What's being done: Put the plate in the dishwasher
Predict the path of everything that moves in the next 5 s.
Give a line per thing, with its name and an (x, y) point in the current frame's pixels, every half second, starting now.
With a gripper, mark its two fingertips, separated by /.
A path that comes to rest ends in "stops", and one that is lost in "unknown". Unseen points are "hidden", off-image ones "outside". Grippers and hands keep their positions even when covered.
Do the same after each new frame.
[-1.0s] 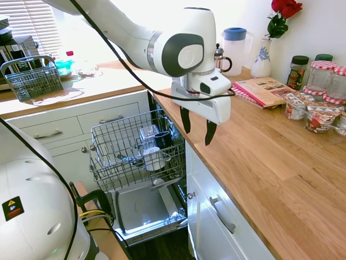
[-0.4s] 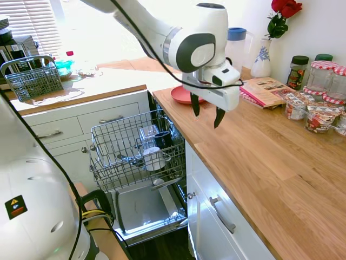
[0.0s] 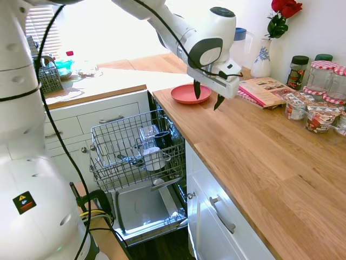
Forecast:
red plate: (191, 94) (191, 94) (191, 94) (191, 94) (189, 93) (172, 90) (153, 87) (125, 89) (126, 112) (123, 135) (120, 139)
robot gripper: (198, 100)/(214, 110) (195, 92)/(210, 102) (193, 94)/(208, 104) (197, 96)/(206, 102) (201, 98)/(204, 101) (185, 90)/(186, 92) (165, 80)/(167, 83) (134, 76)/(135, 77) (129, 98)/(130, 98) (122, 120)/(123, 118) (115, 125)/(118, 123)

